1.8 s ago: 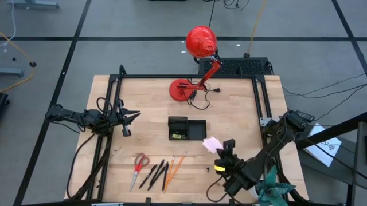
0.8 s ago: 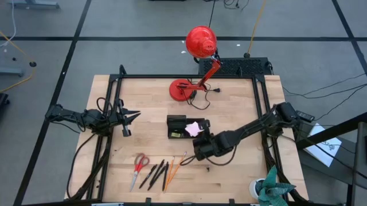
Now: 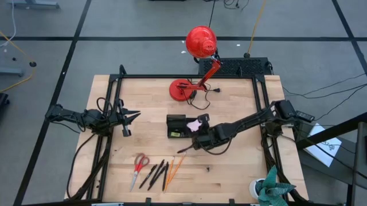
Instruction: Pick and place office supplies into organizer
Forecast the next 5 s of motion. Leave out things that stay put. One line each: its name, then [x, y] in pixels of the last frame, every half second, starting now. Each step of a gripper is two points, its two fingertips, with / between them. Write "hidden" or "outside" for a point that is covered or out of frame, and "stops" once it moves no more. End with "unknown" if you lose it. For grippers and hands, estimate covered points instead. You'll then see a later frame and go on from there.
small black binder clip: [208, 169] [208, 169] [208, 169] [208, 169] hidden hidden hidden hidden hidden [185, 141] hidden
robot's right gripper: [199, 127]/[199, 127] [199, 131]/[199, 130] [196, 135]/[195, 129] [199, 156]/[199, 150] [203, 166]/[204, 160] [202, 169]/[203, 163] [205, 172]/[205, 166] [206, 171]/[206, 168] [205, 166]/[205, 163] [191, 142]/[191, 139] [178, 131]/[178, 128]

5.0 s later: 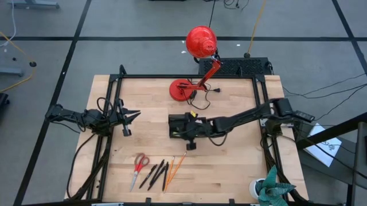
robot's left gripper: [140, 111]/[141, 113] [140, 110]/[141, 112] [140, 110]/[141, 112] [140, 110]/[140, 112] [146, 113]/[146, 115] [167, 139]/[167, 140] [180, 153]/[181, 155] [186, 160]/[187, 162] [183, 157]/[184, 159] [184, 161]/[185, 163] [185, 158]/[187, 162]
robot's right gripper: [178, 131]/[178, 128] [177, 132]/[176, 129] [177, 133]/[176, 129] [177, 137]/[176, 133] [194, 139]/[194, 139] [208, 143]/[208, 143] [213, 151]/[213, 151] [218, 152]/[218, 152] [222, 142]/[222, 142] [227, 141]/[227, 141] [228, 140]/[228, 140]

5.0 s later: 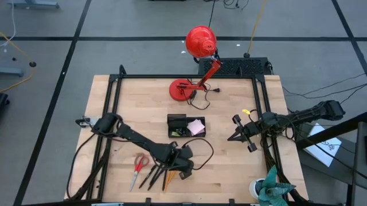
orange pencil: [169, 175] [169, 175] [169, 175] [167, 172] [161, 164] [156, 157] stops
black pen: [148, 176] [148, 176] [148, 176] [147, 175] [144, 173] [140, 170] stops
black pen: [157, 172] [157, 172] [157, 172] [155, 171] [151, 166] [147, 162] stops
black pen: [157, 178] [157, 178] [157, 178] [155, 176] [151, 172] [147, 167] stops
black pen: [165, 176] [165, 176] [165, 176] [163, 173] [157, 168] [152, 163] stops
robot's left gripper: [185, 158]/[187, 162] [183, 152]/[188, 160] [181, 153]/[185, 160] [182, 153]/[184, 161] [185, 160]/[185, 160] [192, 164]/[192, 165] [202, 161]/[202, 161] [190, 152]/[191, 155] [189, 145]/[190, 152] [185, 145]/[186, 149] [183, 156]/[183, 160]

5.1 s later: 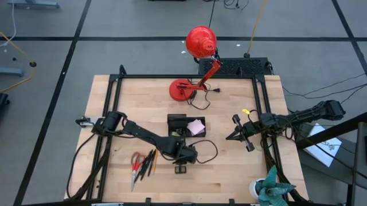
robot's left gripper: [182, 159]/[182, 163] [184, 161]/[183, 164] [191, 165]/[190, 166] [199, 168]/[199, 168] [203, 164]/[202, 165] [168, 156]/[168, 156] [143, 153]/[144, 154] [142, 149]/[144, 155] [143, 152]/[144, 161] stops

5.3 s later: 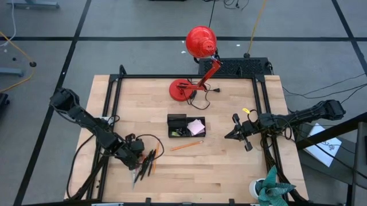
red-handled scissors: [135, 167] [139, 162] [152, 135] [165, 115] [176, 109] [181, 113] [182, 116] [182, 116] [182, 119] stops
robot's left gripper: [142, 154]/[143, 156] [146, 150]/[146, 151] [158, 130]/[158, 131] [169, 100]/[169, 101] [183, 99]/[183, 100] [190, 112]/[189, 112] [191, 116]/[190, 117] [190, 112]/[188, 116] [182, 111]/[182, 114] [159, 134]/[164, 140] [168, 177]/[167, 185]

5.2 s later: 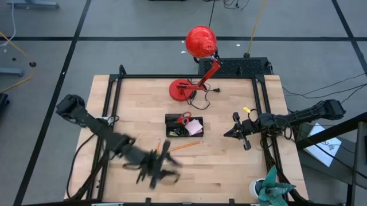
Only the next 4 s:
orange pencil: [156, 157] [156, 157] [156, 157] [159, 157] [169, 156] stops
black pen: [142, 171] [142, 171] [142, 171] [139, 170] [127, 170] stops
black pen: [152, 163] [152, 163] [152, 163] [154, 162] [162, 162] stops
robot's left gripper: [184, 165]/[182, 172] [161, 138]/[163, 144] [147, 161]/[151, 165] [146, 163]/[150, 167] [141, 160]/[144, 165] [141, 156]/[140, 162] [145, 153]/[143, 159] [151, 139]/[151, 145] [152, 145]/[151, 150]

